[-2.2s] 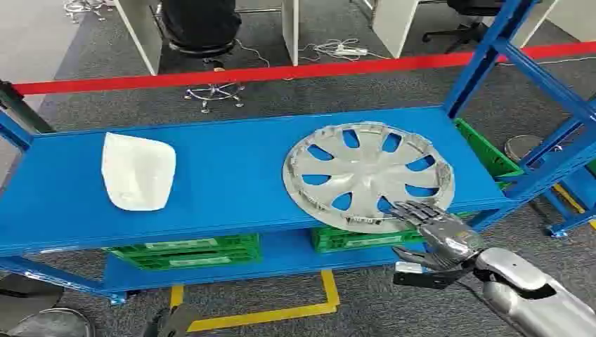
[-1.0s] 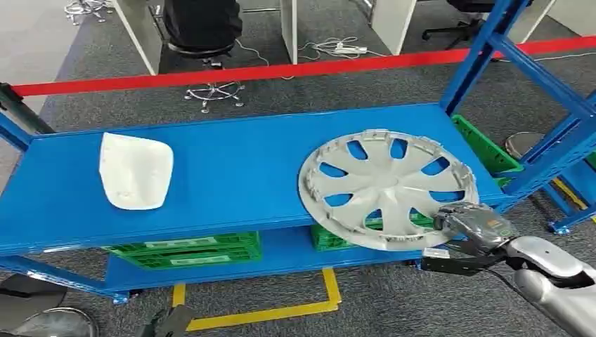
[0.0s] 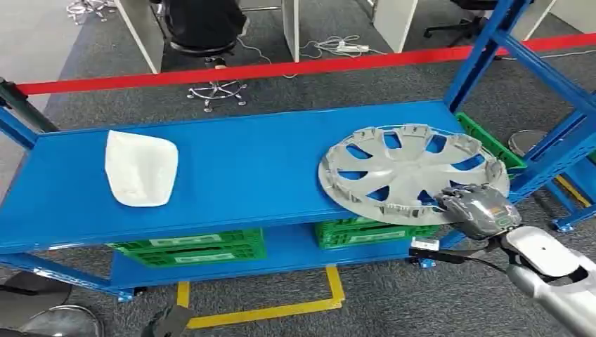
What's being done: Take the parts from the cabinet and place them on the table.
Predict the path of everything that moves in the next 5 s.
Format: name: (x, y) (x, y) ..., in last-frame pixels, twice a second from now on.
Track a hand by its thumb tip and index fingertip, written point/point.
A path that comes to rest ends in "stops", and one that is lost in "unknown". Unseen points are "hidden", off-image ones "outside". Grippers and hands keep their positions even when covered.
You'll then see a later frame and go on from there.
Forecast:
silver hubcap: (413, 174) (380, 173) (362, 171) (306, 173) (271, 172) (272, 168) (273, 164) (275, 165) (278, 165) (273, 169) (267, 173)
right robot hand: (438, 212)/(434, 200) (400, 198)/(391, 186) (378, 191)/(367, 178) (327, 192)/(313, 180) (296, 193)/(282, 181) stops

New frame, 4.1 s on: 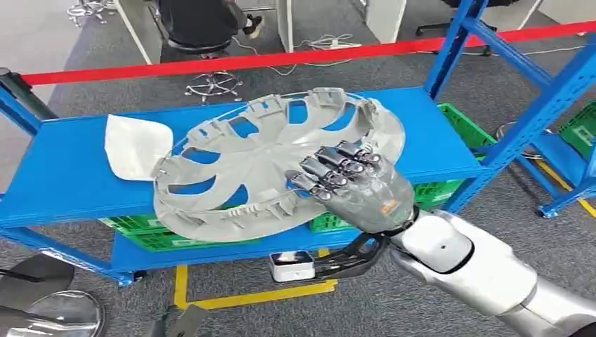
silver hubcap: (278, 165) (272, 169) (266, 174) (262, 177) (261, 179) (259, 181) (257, 183) (255, 186) (253, 187) (254, 194) (264, 205)
right robot hand: (299, 188)/(286, 174) (297, 189)/(284, 176) (296, 190)/(283, 178) (295, 191)/(282, 180) (294, 192)/(281, 181) (292, 194)/(280, 183) (291, 196)/(278, 185) (288, 199)/(276, 187) (286, 200)/(273, 188) (289, 204)/(275, 193) (303, 213)/(291, 205)

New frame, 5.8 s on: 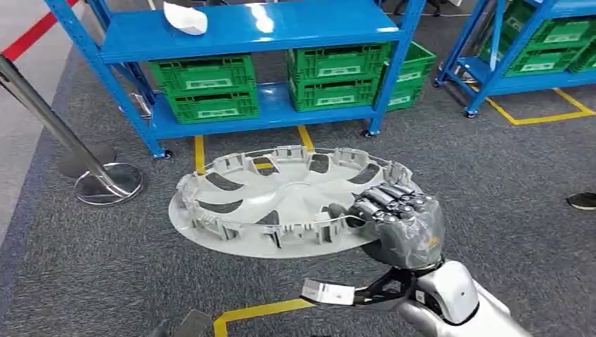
silver hubcap: (293, 203) (343, 193) (387, 188) (421, 188) (458, 189) (497, 190) (537, 190) (579, 186) (593, 183) (595, 180) (595, 175)
right robot hand: (334, 210)/(347, 215) (394, 208)/(413, 220) (442, 208)/(462, 222) (477, 213)/(499, 225) outside outside outside outside outside outside outside

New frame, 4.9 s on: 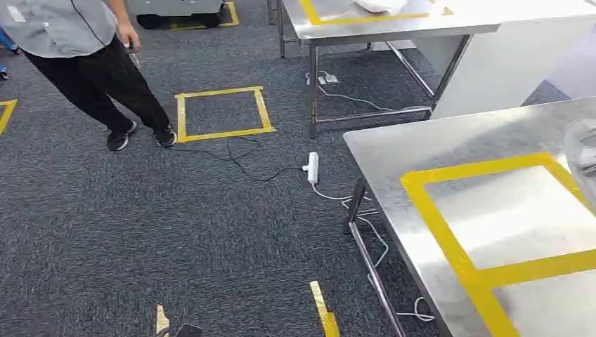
silver hubcap: (595, 175) (595, 177) (595, 214) (589, 233) (541, 236) (485, 229) (400, 215) (337, 206) (335, 186) (349, 165) (378, 146)
right robot hand: outside outside outside outside outside (540, 260)/(556, 263) (442, 232)/(458, 242) (382, 220)/(397, 231) (370, 198)/(379, 203) (373, 170)/(371, 162) (394, 150)/(389, 136)

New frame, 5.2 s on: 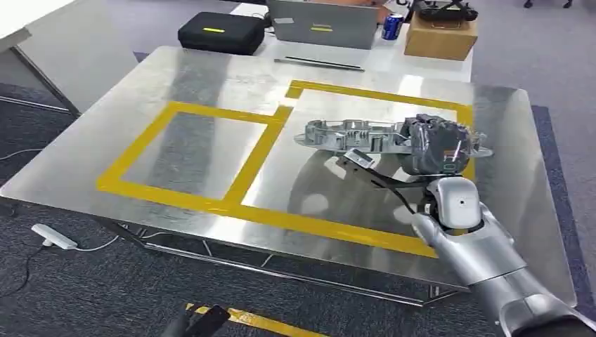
silver hubcap: (393, 140) (388, 146) (383, 152) (378, 156) (372, 157) (365, 157) (361, 156) (363, 147) (365, 139) (363, 130) (364, 117)
right robot hand: (407, 144)/(402, 130) (395, 160)/(391, 146) (384, 176)/(380, 161) (376, 189)/(375, 171) (386, 191)/(396, 160) (396, 194)/(416, 150) (413, 200)/(444, 147) (462, 223)/(496, 172) (510, 247)/(548, 198) (551, 266)/(592, 229) (546, 267)/(593, 232)

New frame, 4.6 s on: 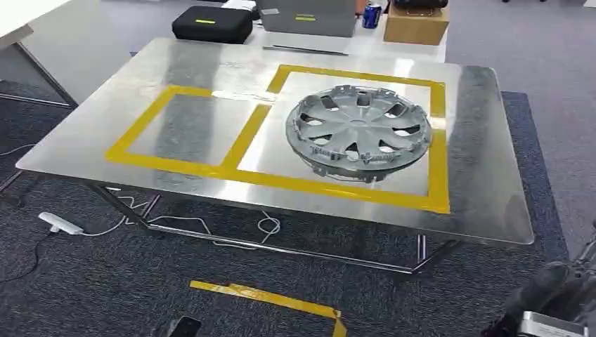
silver hubcap: (359, 128) (365, 115) (363, 98) (348, 87) (333, 77) (319, 66) (281, 65) (239, 63) (180, 70) (114, 80) (51, 98)
right robot hand: (553, 266)/(594, 238) (545, 267)/(592, 231) (539, 271)/(588, 232) outside outside outside outside outside outside outside outside

